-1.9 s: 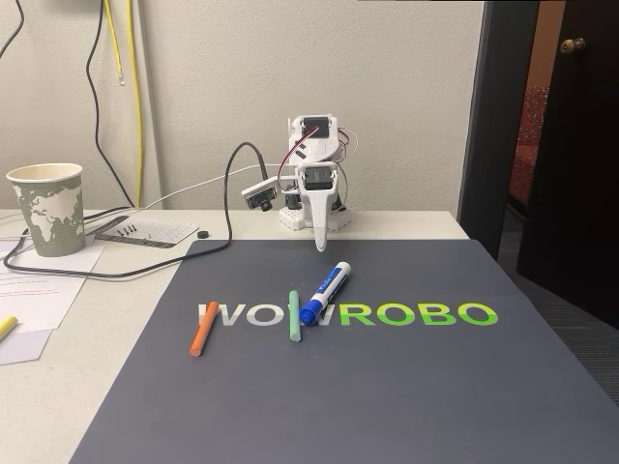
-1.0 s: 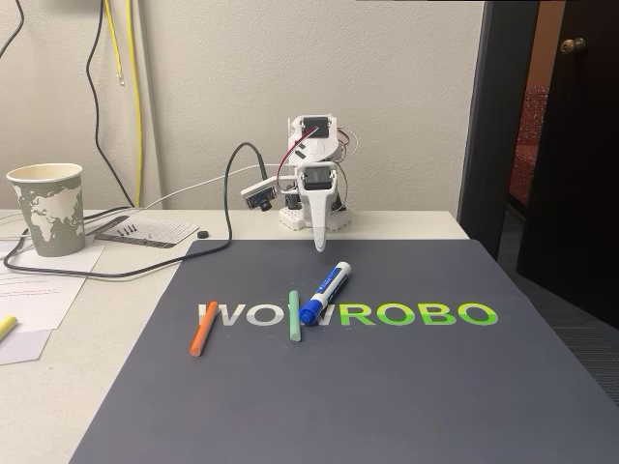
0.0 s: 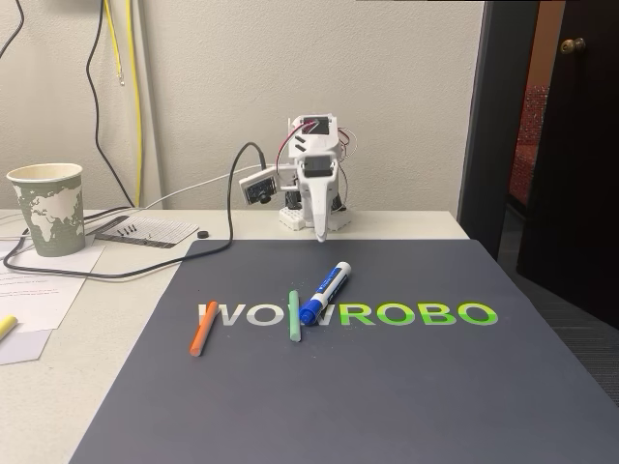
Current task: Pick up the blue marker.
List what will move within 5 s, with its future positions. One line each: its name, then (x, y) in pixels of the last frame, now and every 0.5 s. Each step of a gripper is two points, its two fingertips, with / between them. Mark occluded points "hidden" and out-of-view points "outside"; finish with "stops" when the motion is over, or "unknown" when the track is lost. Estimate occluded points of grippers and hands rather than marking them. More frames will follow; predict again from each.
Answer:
gripper: (321, 241)/(321, 241) (325, 203)/(325, 203) (325, 205)/(325, 204) (329, 223)/(329, 222) (339, 229)/(339, 228) (337, 244)/(338, 244) (333, 253)/(334, 253) (331, 259)/(332, 259) (328, 259)/(338, 260) (327, 263)/(345, 264) (326, 259)/(343, 259)

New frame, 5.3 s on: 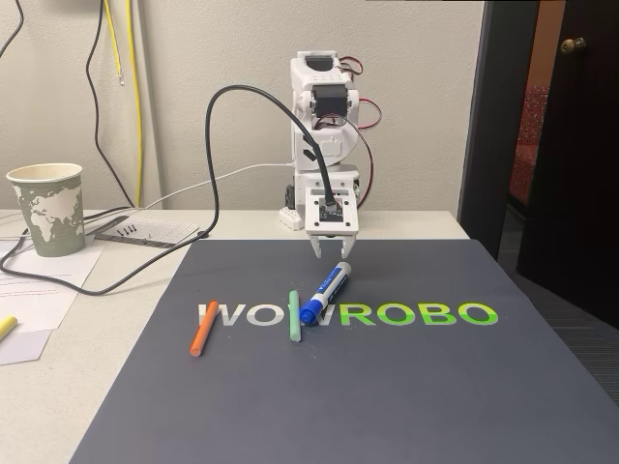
gripper: (323, 259)/(338, 259) (315, 260)/(330, 261) (309, 259)/(328, 262) (308, 261)/(327, 264) (302, 260)/(321, 263) (326, 261)/(346, 265) (332, 268)/(352, 271) (332, 257)/(352, 261) (332, 257)/(346, 260) (332, 263)/(350, 264) (326, 264)/(351, 265)

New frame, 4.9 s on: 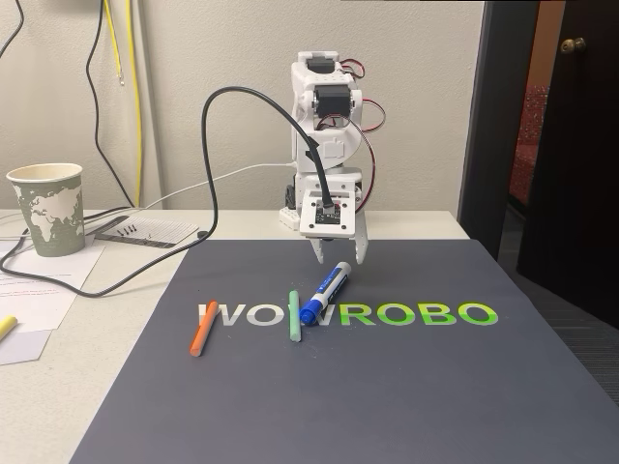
gripper: (326, 264)/(351, 265) (316, 263)/(336, 265) (312, 268)/(331, 271) (314, 268)/(334, 271) (319, 267)/(339, 271) (321, 268)/(341, 272) (323, 271)/(343, 275) (322, 279)/(339, 281) (321, 290)/(339, 293) (320, 294)/(339, 298) (320, 296)/(335, 299)

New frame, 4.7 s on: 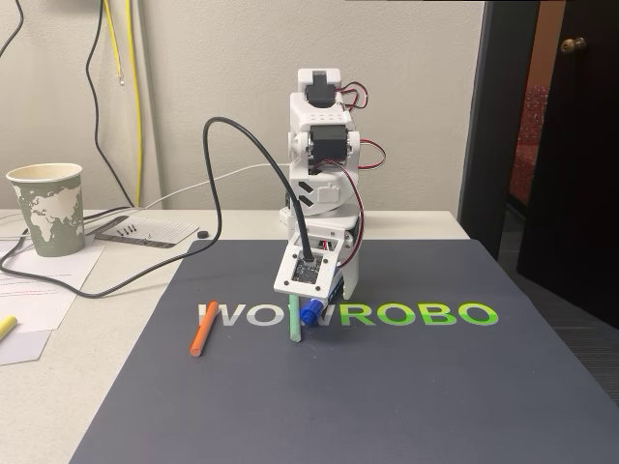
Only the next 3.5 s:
blue marker: (325, 293) (325, 293) (325, 295) (331, 263) (337, 230) (343, 203) (348, 179) (353, 155)
gripper: (320, 294)/(339, 298) (320, 296)/(332, 298) (320, 295)/(330, 297) (320, 294)/(329, 296) (330, 251)/(339, 253) (353, 196)/(362, 195) (370, 146)/(374, 139) (355, 162)/(356, 154)

